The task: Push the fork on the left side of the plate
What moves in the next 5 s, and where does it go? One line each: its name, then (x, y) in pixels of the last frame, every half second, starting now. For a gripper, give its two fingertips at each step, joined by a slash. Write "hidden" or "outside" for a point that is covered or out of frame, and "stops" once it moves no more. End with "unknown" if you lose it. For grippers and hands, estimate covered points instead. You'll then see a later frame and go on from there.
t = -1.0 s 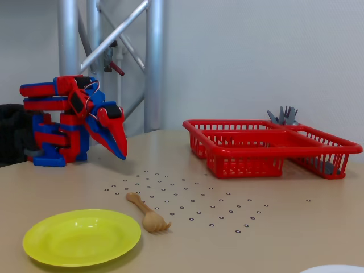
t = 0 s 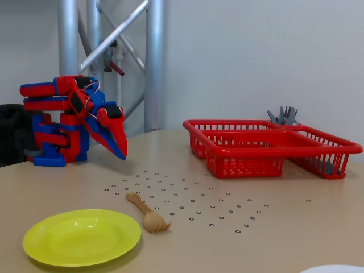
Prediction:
wooden fork: (148, 214) (148, 214) (148, 214) (148, 214) (148, 214) (148, 214) (148, 214) (148, 214) (146, 215) (143, 215) (140, 216)
gripper: (127, 162)/(127, 162) (127, 162)/(127, 162) (127, 162)/(127, 162) (145, 151)/(145, 151) (165, 171)/(165, 171) (161, 186)/(161, 186) (155, 193)/(155, 193) (148, 199)/(148, 199) (137, 201)/(137, 201) (135, 204)/(135, 204) (129, 206)/(129, 206)

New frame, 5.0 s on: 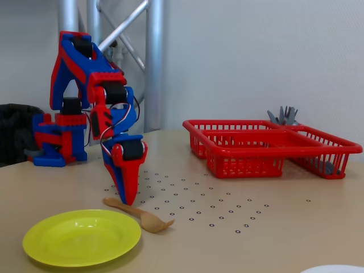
wooden fork: (140, 216) (136, 217) (133, 218) stops
gripper: (129, 206)/(129, 206) (127, 211)/(127, 211) (125, 212)/(125, 212) (162, 144)/(162, 144) (161, 138)/(161, 138) (158, 129)/(158, 129) (146, 141)/(146, 141) (136, 155)/(136, 155) (127, 163)/(127, 163) stops

